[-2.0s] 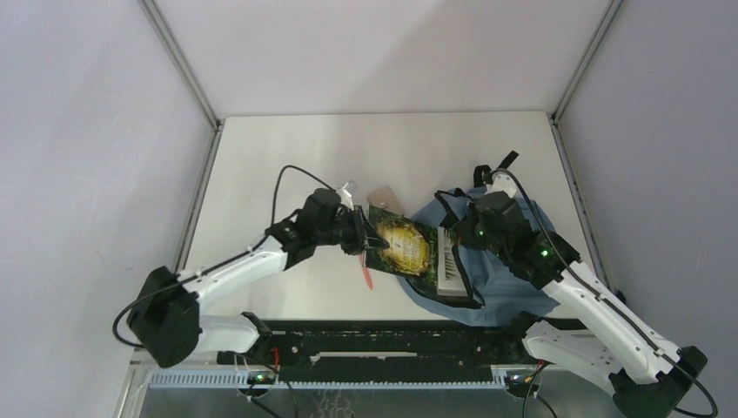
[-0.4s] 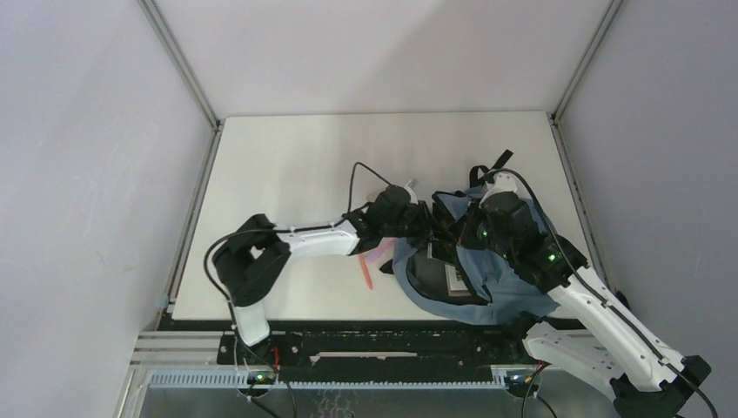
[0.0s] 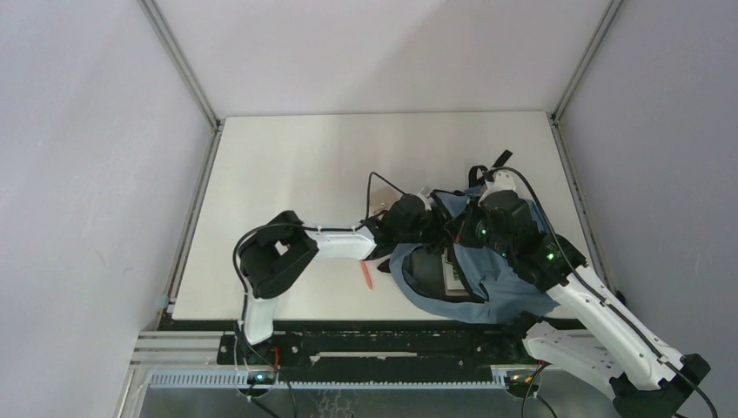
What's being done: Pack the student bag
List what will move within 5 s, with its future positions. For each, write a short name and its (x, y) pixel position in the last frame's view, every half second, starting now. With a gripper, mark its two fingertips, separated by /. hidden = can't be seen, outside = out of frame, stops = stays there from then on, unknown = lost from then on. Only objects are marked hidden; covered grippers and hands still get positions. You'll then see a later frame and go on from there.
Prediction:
robot's left gripper: (467, 247)/(469, 245) (454, 261)/(472, 248) (444, 262)/(469, 252) (434, 254)/(450, 250) (439, 253)/(447, 251) (434, 253)/(443, 250) (443, 257)/(451, 256) (440, 261)/(457, 260) (396, 236)/(412, 235) (358, 231)/(375, 228) (350, 233)/(366, 230)
robot's right gripper: (447, 226)/(447, 226) (451, 224)/(451, 224) (451, 223)/(451, 223) (455, 221)/(455, 221) (455, 221)/(455, 221) (455, 221)/(455, 221) (455, 221)/(455, 221) (454, 222)/(454, 222) (454, 227)/(454, 227) (409, 263)/(417, 262) (405, 276)/(425, 270)

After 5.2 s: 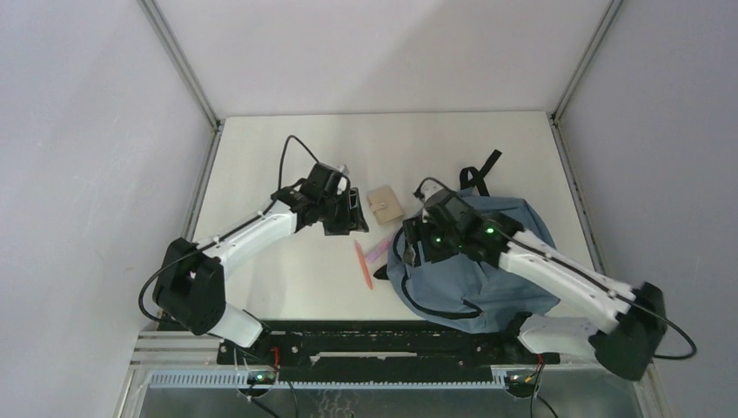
pink highlighter: (379, 248) (379, 248) (379, 248) (379, 247) (377, 246) (376, 244) (374, 241) (377, 229) (391, 224) (411, 232) (449, 251)
robot's left gripper: (350, 232)/(367, 229) (359, 234)/(379, 235) (371, 242)/(387, 248) (370, 244)/(384, 249) (371, 241)/(380, 244) (376, 239)/(382, 241) (375, 237)/(379, 238) (378, 222)/(382, 223) (394, 213)/(398, 213) (415, 226)/(419, 227) (450, 247)/(454, 247)
robot's right gripper: (405, 260)/(427, 253) (440, 226)/(465, 227) (443, 228)/(467, 231) (444, 228)/(467, 231) (451, 227)/(475, 231) (471, 241)/(496, 246) (469, 248)/(480, 249) (471, 244)/(493, 249) (484, 248)/(484, 248) (486, 242)/(486, 242) (474, 240)/(474, 240)

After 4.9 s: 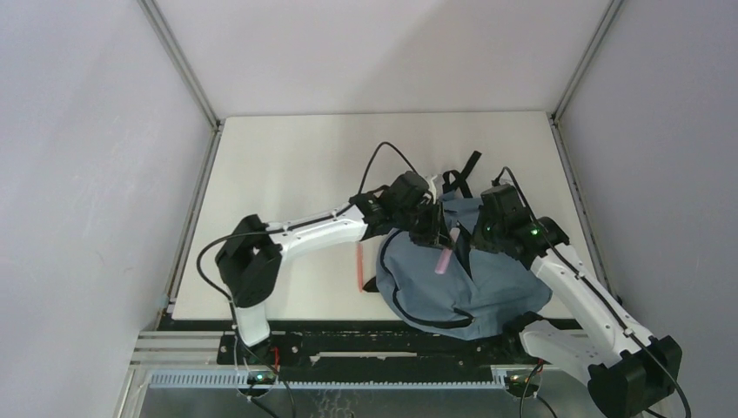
pink highlighter: (447, 251) (459, 253) (466, 253) (467, 253) hidden hidden hidden hidden hidden hidden hidden
tan wallet: (385, 204) (385, 204) (385, 204) (385, 204) (385, 204) hidden (385, 204) (385, 204) (387, 204) (363, 205) (381, 216)
robot's left gripper: (449, 246)/(453, 246) (462, 250)/(465, 249) (471, 245)/(475, 244) (467, 247)/(481, 244) (462, 246)/(467, 246) (370, 221)/(396, 217) (363, 218)/(390, 214) (376, 218)/(388, 215) (380, 213)/(380, 213) (356, 202)/(356, 202) (351, 198)/(351, 198)

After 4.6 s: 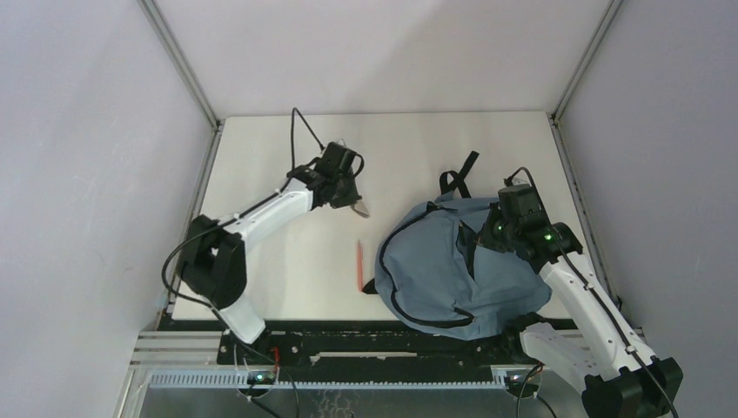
tan wallet: (357, 204) (391, 221) (424, 238) (442, 255) (447, 257) (456, 254) (462, 252) stops
robot's left gripper: (355, 201)/(355, 201) (355, 199)/(355, 199) (416, 232)/(416, 232) (442, 261)/(442, 261) (448, 254)/(448, 254) (455, 255)/(455, 255) (472, 253)/(472, 253) (473, 251)/(473, 251) (442, 248)/(456, 254) (356, 254)/(371, 254) (353, 263)/(365, 263)

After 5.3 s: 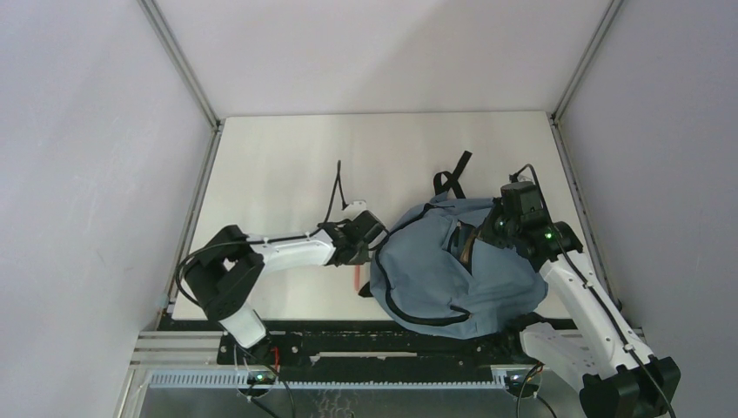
orange pen: (359, 266) (368, 252) (435, 269) (446, 263) (456, 258) (467, 252) (465, 257) hidden hidden hidden hidden
robot's left gripper: (358, 256)/(358, 256) (376, 230)/(376, 230) (442, 261)/(442, 261) (463, 257)/(463, 257) (482, 234)/(482, 234) (475, 242)/(486, 240) (459, 260)/(464, 260) (440, 245)/(448, 247) (425, 236)/(438, 237) (424, 241)/(437, 241) (426, 246)/(438, 246)
robot's right gripper: (478, 232)/(478, 232) (479, 231)/(479, 231) (476, 232)/(476, 232) (476, 232)/(476, 232) (474, 232)/(474, 232) (477, 231)/(477, 231) (469, 230)/(477, 234) (470, 237)/(471, 237) (464, 237)/(467, 239) (455, 234)/(458, 235) (448, 235)/(453, 237)

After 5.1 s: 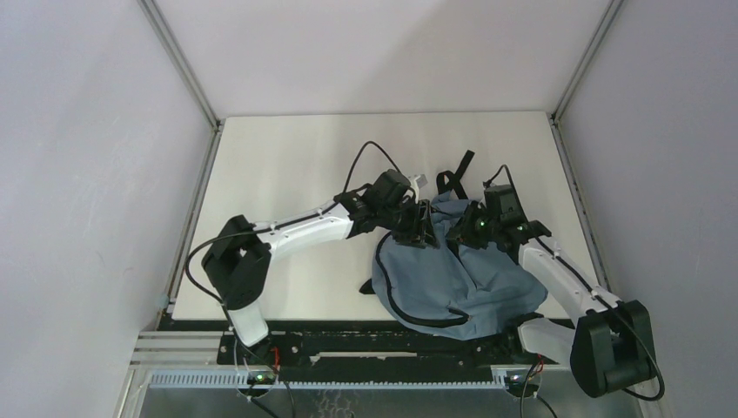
blue backpack: (457, 264) (457, 264) (457, 264) (457, 264) (457, 264) (457, 264) (457, 264) (457, 264) (453, 259) (444, 249) (436, 241)
robot's left gripper: (426, 246)/(438, 246) (429, 245)/(440, 245) (430, 245)/(441, 245) (430, 245)/(441, 245) (430, 245)/(441, 244) (435, 225)/(449, 223) (444, 225)/(455, 221) (452, 218)/(452, 218) (446, 212)/(446, 212) (436, 199)/(436, 199) (423, 196)/(423, 196)
robot's right gripper: (447, 235)/(452, 237) (449, 234)/(449, 234) (453, 232)/(458, 234) (443, 237)/(449, 239) (453, 227)/(453, 227) (458, 230)/(458, 230) (456, 232)/(456, 232) (456, 233)/(456, 233) (458, 244)/(458, 244) (452, 267)/(452, 267) (450, 277)/(450, 277)

